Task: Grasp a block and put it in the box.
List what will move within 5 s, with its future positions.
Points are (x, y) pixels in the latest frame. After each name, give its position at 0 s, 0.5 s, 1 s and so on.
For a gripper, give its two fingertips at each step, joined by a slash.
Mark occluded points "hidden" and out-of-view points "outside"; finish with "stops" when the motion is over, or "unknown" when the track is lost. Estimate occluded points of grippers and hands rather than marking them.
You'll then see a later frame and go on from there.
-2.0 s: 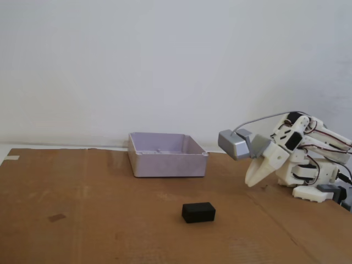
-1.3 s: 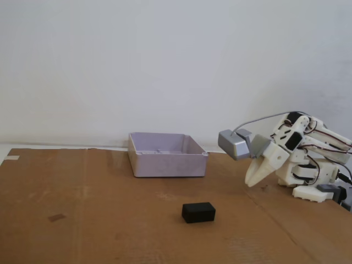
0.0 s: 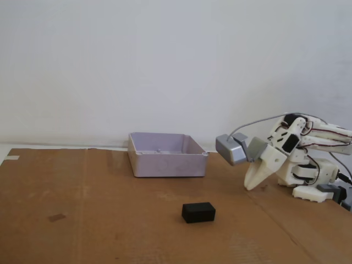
gripper: (245, 186)/(243, 184) (237, 174)/(235, 172) (230, 161)/(228, 159) (222, 153)/(221, 151) (222, 160)/(220, 158) (216, 169)/(214, 167) (218, 170)/(216, 168) (214, 177)/(212, 175) (210, 184)/(208, 182) (207, 190)/(198, 181) (207, 194)/(189, 177)

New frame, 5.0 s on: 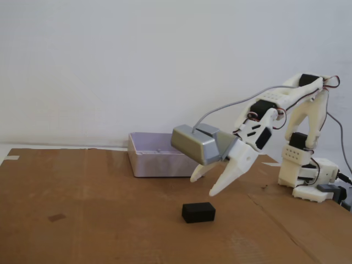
gripper: (207, 194)/(189, 177) (209, 194)/(186, 174) (208, 206)/(184, 187) (210, 216)/(185, 201) (210, 223)/(184, 210) (207, 225)/(181, 211) (207, 226)/(181, 212) (204, 225)/(189, 217) (203, 225)/(192, 219) stops

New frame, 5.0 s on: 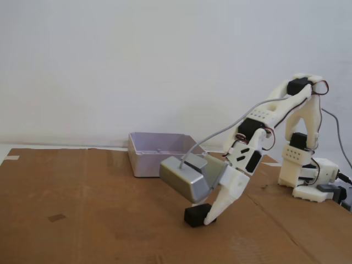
black block: (200, 215) (189, 187) (179, 159) (169, 136) (168, 127) (173, 122) (171, 131) (170, 137) (169, 142) (170, 146) (171, 152)
gripper: (202, 223)/(193, 218) (193, 199)/(184, 190) (178, 164)/(170, 154) (166, 140)/(159, 130) (163, 129)/(158, 119) (168, 123)/(164, 114) (166, 133)/(161, 125) (165, 146)/(159, 138) (164, 149)/(157, 141) (166, 150)/(160, 142) (167, 156)/(161, 148)

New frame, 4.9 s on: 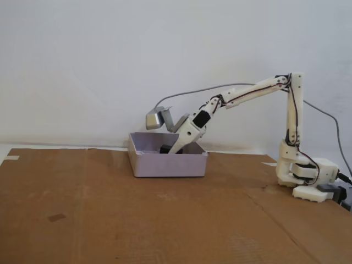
gripper: (167, 155)/(161, 148) (167, 156)/(161, 148) (167, 156)/(158, 146) (167, 157)/(158, 147) (164, 143)/(159, 137) (162, 129)/(159, 123) (167, 119)/(166, 117) (174, 104)/(174, 104) (182, 111)/(182, 111) (200, 119)/(200, 119) (214, 137)/(214, 137)

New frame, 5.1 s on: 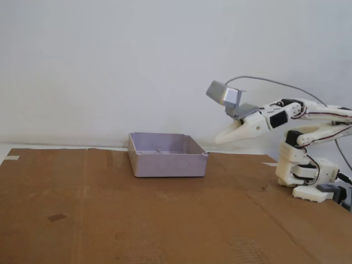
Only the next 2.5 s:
gripper: (215, 138)/(215, 138) (219, 151)/(219, 151) (220, 148)/(220, 148) (229, 166)/(229, 166) (243, 181)/(243, 181) (248, 185)/(248, 185)

